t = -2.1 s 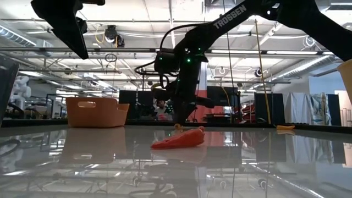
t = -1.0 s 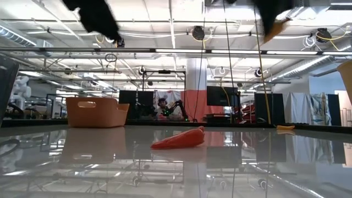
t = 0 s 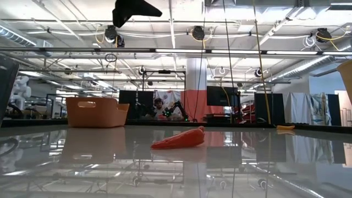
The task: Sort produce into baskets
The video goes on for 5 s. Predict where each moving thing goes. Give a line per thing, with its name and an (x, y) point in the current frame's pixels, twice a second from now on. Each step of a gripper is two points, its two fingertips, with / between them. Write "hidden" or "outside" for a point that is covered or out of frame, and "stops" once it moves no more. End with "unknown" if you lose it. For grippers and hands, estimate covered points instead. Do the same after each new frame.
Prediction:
red chili pepper: (180, 140) (180, 140) (180, 140) (180, 140) (180, 140) (179, 142) (206, 75) hidden hidden hidden hidden
robot's left gripper: (162, 14)/outside (160, 6)/outside (156, 10)/outside (122, 37)/(120, 21) (108, 41)/(103, 28) (110, 43)/(107, 32) (112, 43)/(109, 34) (122, 47)/(121, 40) (123, 48)/(124, 41) (125, 46)/(126, 39) (127, 43)/(129, 35)
robot's right gripper: outside outside outside (167, 10)/(156, 31) (186, 136)/(169, 133) (199, 168)/(186, 163) (206, 81)/(205, 82) outside outside outside (331, 2)/(321, 15)

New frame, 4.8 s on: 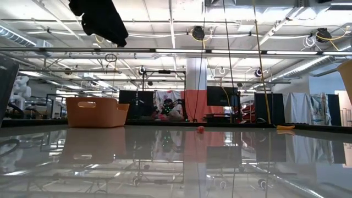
small orange pepper: (285, 128) (285, 128) (285, 128) (285, 128) (285, 128) (286, 125) (288, 120) (283, 104) (273, 86) hidden hidden
robot's left gripper: (126, 45)/(127, 37) (128, 43)/(131, 34) (131, 42)/(138, 33) (131, 41)/(140, 31) (132, 40)/(141, 28) (132, 40)/(140, 28) (132, 40)/(140, 28) (132, 40)/(138, 29) (128, 44)/(131, 36) (141, 41)/(143, 34) (169, 39)/(169, 25)
robot's right gripper: outside (277, 28)/(277, 33) (273, 85)/(273, 83) (286, 115)/(284, 114) (287, 126)/(285, 125) (284, 128)/(283, 126) (284, 127)/(284, 127) (279, 109)/(279, 109) (278, 66)/(278, 66) outside outside

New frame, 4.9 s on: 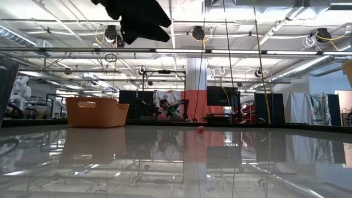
red chili pepper: (201, 130) (201, 130) (201, 130) (202, 128) (209, 121) (216, 114) (288, 50) hidden hidden hidden hidden
robot's left gripper: (169, 38)/(169, 25) (166, 39)/(166, 24) (125, 57)/(124, 45) (106, 63)/(103, 52) (103, 64)/(99, 54) (105, 64)/(101, 54) (118, 61)/(116, 55) (157, 38)/(160, 28) (166, 31)/(170, 18) (164, 28)/(168, 14) (161, 10)/outside
robot's right gripper: outside outside (238, 55)/(244, 59) (194, 101)/(208, 106) (191, 129)/(206, 130) (202, 132)/(203, 132) (285, 57)/(286, 59) outside outside outside (284, 9)/(274, 27)

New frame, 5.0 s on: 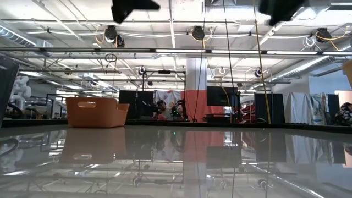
robot's left gripper: (161, 10)/outside outside (116, 9)/outside (95, 34)/(93, 21) (90, 40)/(87, 27) (89, 56)/(86, 44) (91, 60)/(87, 52) stops
robot's right gripper: (284, 9)/(274, 27) (237, 12)/(235, 20) (258, 39)/(259, 46) (279, 54)/(279, 54) (271, 62)/(271, 62) (275, 64)/(275, 64) stops

